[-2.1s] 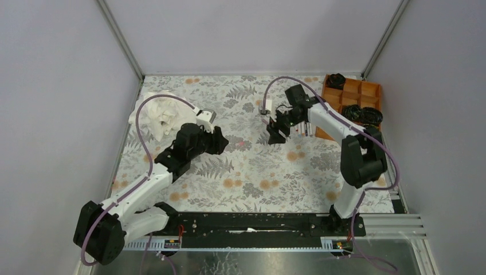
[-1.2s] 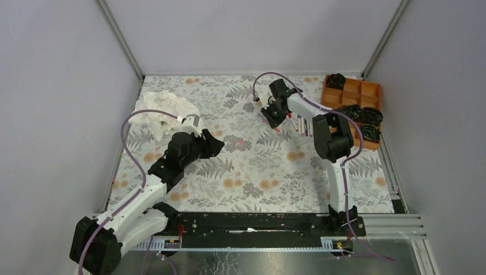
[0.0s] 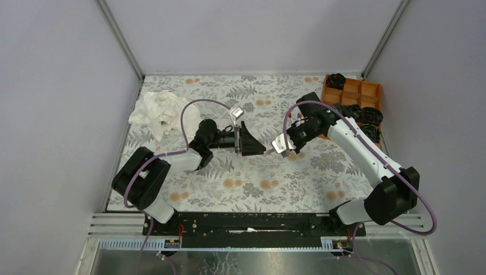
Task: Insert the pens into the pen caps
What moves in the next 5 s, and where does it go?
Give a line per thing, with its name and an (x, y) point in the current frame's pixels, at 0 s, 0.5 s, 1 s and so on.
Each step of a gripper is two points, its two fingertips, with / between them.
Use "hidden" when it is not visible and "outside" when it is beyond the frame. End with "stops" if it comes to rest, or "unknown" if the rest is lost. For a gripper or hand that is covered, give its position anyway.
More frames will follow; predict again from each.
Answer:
pink pen: (274, 150) hidden hidden hidden (258, 122) (265, 118) (267, 124) (267, 128) (267, 125) stops
robot's left gripper: (264, 150)/(266, 147) (272, 155)/(274, 154) (272, 157)/(272, 157) (253, 148)/(253, 148) (261, 127)/(261, 127) (269, 124)/(269, 124) (270, 126)/(276, 132) (272, 136)/(276, 142) (276, 137)/(276, 137) (281, 134)/(281, 134) (281, 132)/(281, 132)
robot's right gripper: (279, 146)/(279, 146) (274, 151)/(274, 151) (278, 158)/(270, 145) (271, 145)/(276, 125) (264, 122)/(265, 118) (260, 122)/(261, 118) (260, 123)/(260, 123) (260, 127)/(260, 127) stops

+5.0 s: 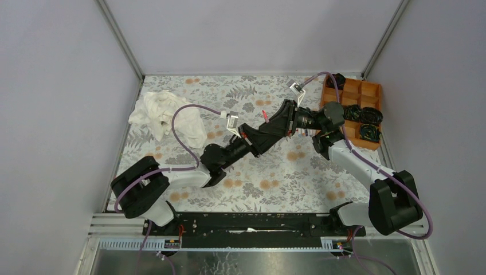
pink pen: (268, 122) (267, 121) (276, 125) (283, 129) (286, 132) (286, 132) (287, 135) hidden hidden hidden hidden
translucent pink pen cap: hidden hidden hidden (241, 143) (241, 143) hidden hidden (250, 172) hidden hidden hidden
robot's left gripper: (281, 132)/(281, 132) (280, 132)/(282, 134) (245, 126)/(257, 138) (234, 128)/(246, 135) (232, 134)/(242, 143) (237, 139)/(241, 143) (238, 143)/(238, 143) (247, 159)/(247, 159) (253, 173)/(253, 173) stops
robot's right gripper: (259, 129)/(259, 127) (259, 128)/(259, 128) (268, 131)/(268, 130) (279, 135)/(279, 134) (280, 139)/(281, 139) (281, 140)/(281, 139) (281, 141)/(281, 140) (288, 147)/(288, 146) (277, 161)/(277, 160) (265, 162)/(265, 161) (267, 164)/(266, 163)

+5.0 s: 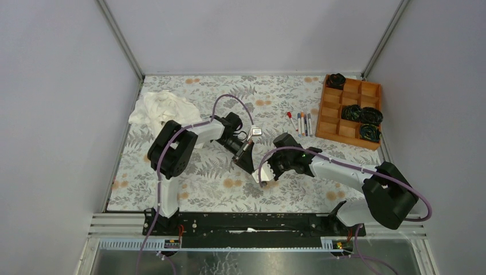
pink pen: hidden hidden hidden hidden hidden hidden (267, 164) (264, 148) (262, 129) stops
translucent pink pen cap: hidden hidden hidden hidden hidden hidden hidden hidden (252, 110) (258, 118) (259, 118)
robot's left gripper: (255, 172)/(255, 172) (255, 172)/(255, 172) (255, 172)/(255, 172) (256, 172)/(256, 172) (256, 172)/(256, 172) (255, 167)/(256, 167) (245, 140)/(249, 144) (238, 107)/(247, 120) (250, 105)/(251, 111) (258, 109)/(259, 110) (263, 110)/(263, 110)
robot's right gripper: (267, 164)/(267, 163) (266, 165)/(265, 164) (265, 166)/(264, 165) (262, 168)/(261, 167) (261, 169)/(260, 168) (259, 173)/(258, 172) (263, 171)/(263, 169) (263, 148)/(263, 147) (257, 137)/(257, 137) (255, 134)/(255, 133) (256, 134)/(256, 133)

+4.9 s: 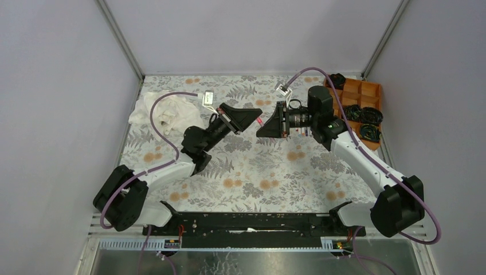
pink pen: (263, 125) (267, 125) (272, 125) hidden (272, 127) (277, 128) (282, 128) stops
translucent pink pen cap: (259, 118) (263, 118) (268, 118) hidden (268, 122) hidden hidden hidden (281, 122) stops
robot's left gripper: (262, 110)/(262, 110) (266, 108)/(266, 108) (270, 109)/(270, 109) (277, 113)/(278, 114) (266, 125)/(276, 134) (241, 121)/(254, 130) (234, 126)/(250, 133) (230, 133)/(247, 139) (228, 134)/(244, 139) (218, 111)/(235, 115) (190, 93)/(207, 90)
robot's right gripper: (256, 134)/(256, 133) (259, 132)/(259, 131) (263, 132)/(263, 132) (266, 135)/(266, 134) (266, 137)/(266, 136) (269, 145)/(268, 144) (281, 127)/(282, 127) (285, 126)/(286, 126) (284, 130)/(291, 128) (302, 101)/(324, 92) (325, 87)/(353, 80)

